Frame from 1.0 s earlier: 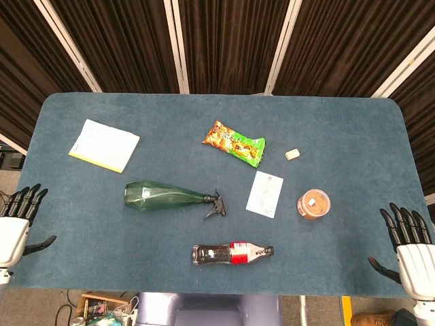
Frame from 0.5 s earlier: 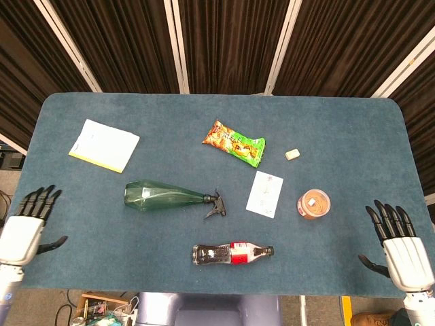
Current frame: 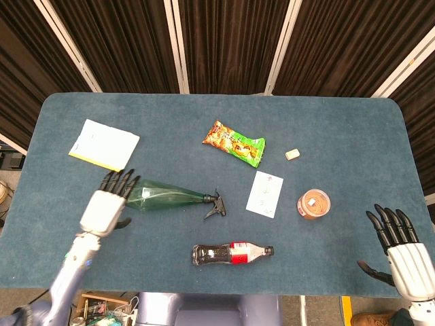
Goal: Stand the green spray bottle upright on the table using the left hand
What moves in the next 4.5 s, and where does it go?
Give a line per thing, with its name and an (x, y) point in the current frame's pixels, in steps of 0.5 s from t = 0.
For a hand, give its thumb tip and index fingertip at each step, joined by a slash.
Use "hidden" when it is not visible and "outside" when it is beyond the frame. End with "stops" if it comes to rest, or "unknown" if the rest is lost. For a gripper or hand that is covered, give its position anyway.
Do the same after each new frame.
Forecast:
green spray bottle: (170, 197) (171, 194) (173, 186) (168, 184) (148, 188) (141, 192) (143, 196) (144, 198) (141, 200) (139, 200)
left robot hand: (130, 219)/(140, 176) (180, 208)/(193, 174) (187, 197)/(196, 173) (181, 191)/(183, 171) (156, 191)/(147, 171) (145, 194)/(132, 173) (148, 198)/(133, 176) (151, 202)/(134, 174) (153, 207)/(131, 167) (144, 214)/(119, 167)
right robot hand: (358, 261)/(366, 211) (371, 258)/(387, 206) (375, 256)/(393, 205) (372, 258)/(388, 206) (366, 260)/(378, 207) (362, 260)/(372, 208) (361, 260)/(371, 208) stops

